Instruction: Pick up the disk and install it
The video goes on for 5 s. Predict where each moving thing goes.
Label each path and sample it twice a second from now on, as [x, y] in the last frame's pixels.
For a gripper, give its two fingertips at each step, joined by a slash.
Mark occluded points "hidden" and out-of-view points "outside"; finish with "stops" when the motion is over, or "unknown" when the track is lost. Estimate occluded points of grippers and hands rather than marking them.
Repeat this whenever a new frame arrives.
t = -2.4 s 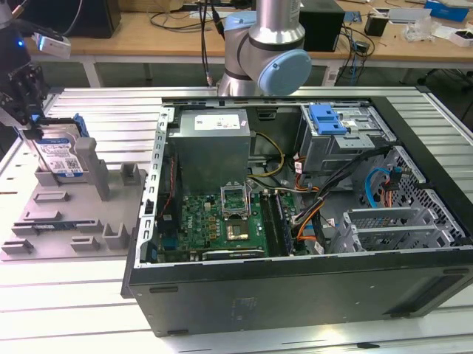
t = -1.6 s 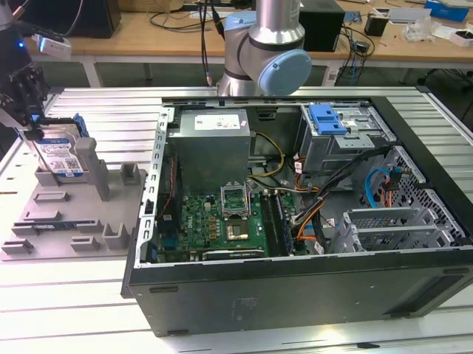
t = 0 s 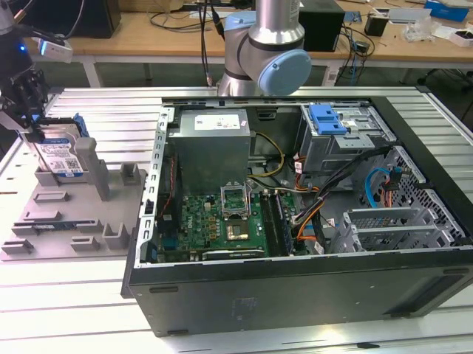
hard disk in blue caddy: [60, 150] [60, 150] [60, 150] [60, 150] [60, 149] [60, 148] [59, 146] [58, 143] [57, 140] [55, 136] [53, 132]
gripper: [49, 134]/[42, 144] [49, 135]/[43, 144] [49, 135]/[43, 144] [49, 135]/[43, 144] [49, 134]/[43, 143] [48, 132]/[42, 141] [47, 130]/[42, 139] [46, 127]/[40, 136] [44, 124]/[38, 133] [42, 120]/[36, 129] [41, 117]/[35, 126]

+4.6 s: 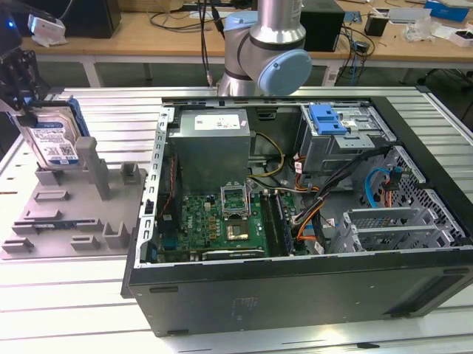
hard disk in blue caddy: [55, 135] [53, 131] [51, 126] [48, 121] [45, 114] [42, 106] [38, 94] [33, 83] [29, 71] [24, 59] [21, 53]
gripper: [42, 119]/[36, 128] [40, 116]/[34, 125] [37, 111]/[31, 119] [34, 105]/[28, 114] [31, 98]/[24, 107] [26, 89]/[18, 97] [20, 79]/[13, 88] [12, 64]/[4, 72] [5, 51]/outside outside outside

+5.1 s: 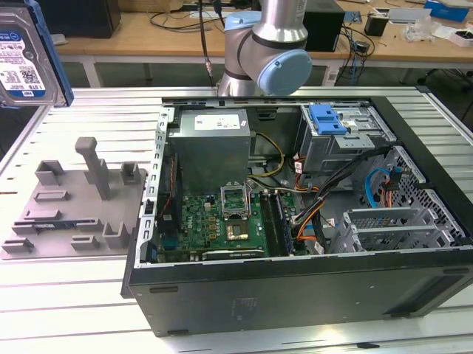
hard disk in blue caddy: [21, 52] [21, 52] [24, 54] [30, 57] [37, 59] [45, 61] [53, 64] [60, 67] [66, 69] [73, 72] [81, 76]
gripper: outside outside outside [7, 36]/outside [17, 37]/[8, 45] [26, 39]/[18, 47] [34, 42]/[26, 50] [41, 45]/[32, 53] [48, 48]/[40, 57] [56, 51]/[48, 60] [63, 54]/[56, 63]

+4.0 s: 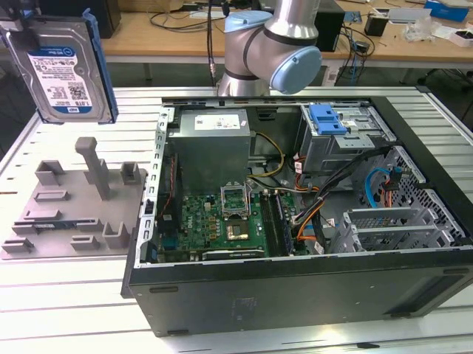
hard disk in blue caddy: [66, 69] [73, 72] [81, 76] [89, 79] [97, 82] [109, 84] [121, 86] [134, 89] [146, 91] [161, 94] [174, 97]
gripper: [48, 48]/[40, 57] [56, 51]/[48, 60] [63, 54]/[56, 63] [71, 56]/[64, 66] [82, 59]/[76, 69] [94, 62]/[88, 71] [106, 64]/[100, 74] [121, 67]/[117, 77] [135, 69]/[131, 80] [147, 72]/[144, 82] [163, 75]/[160, 86]

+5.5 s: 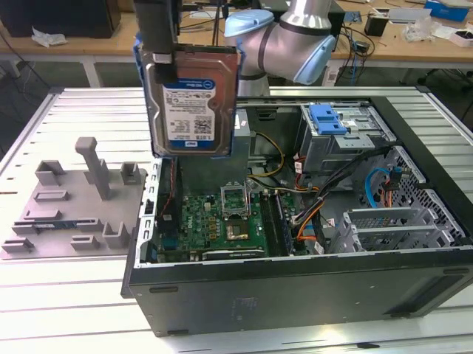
hard disk in blue caddy: [191, 100] [218, 105] [244, 110] [267, 115] [289, 119] [299, 120] [300, 120] [301, 119] stops
gripper: [179, 78]/[177, 89] [200, 82]/[200, 94] [231, 88]/[232, 99] [258, 92]/[261, 104] [281, 95]/[285, 108] [284, 95]/[289, 108] [285, 95]/[289, 108] [285, 95]/[289, 108] stops

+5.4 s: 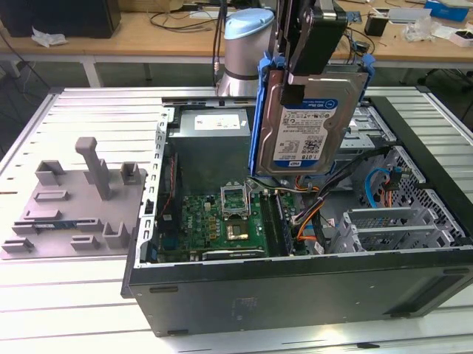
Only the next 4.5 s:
hard disk in blue caddy: [305, 119] [305, 120] [305, 121] [305, 121] [305, 121] [305, 121] [307, 125] [313, 129] [323, 134] [336, 139]
gripper: [289, 96]/[293, 109] [289, 96]/[293, 109] [289, 97]/[293, 110] [289, 97]/[294, 111] [289, 97]/[294, 111] [289, 98]/[294, 111] [290, 101]/[295, 115] [296, 105]/[301, 119] [305, 109]/[311, 124] [319, 112]/[326, 127]

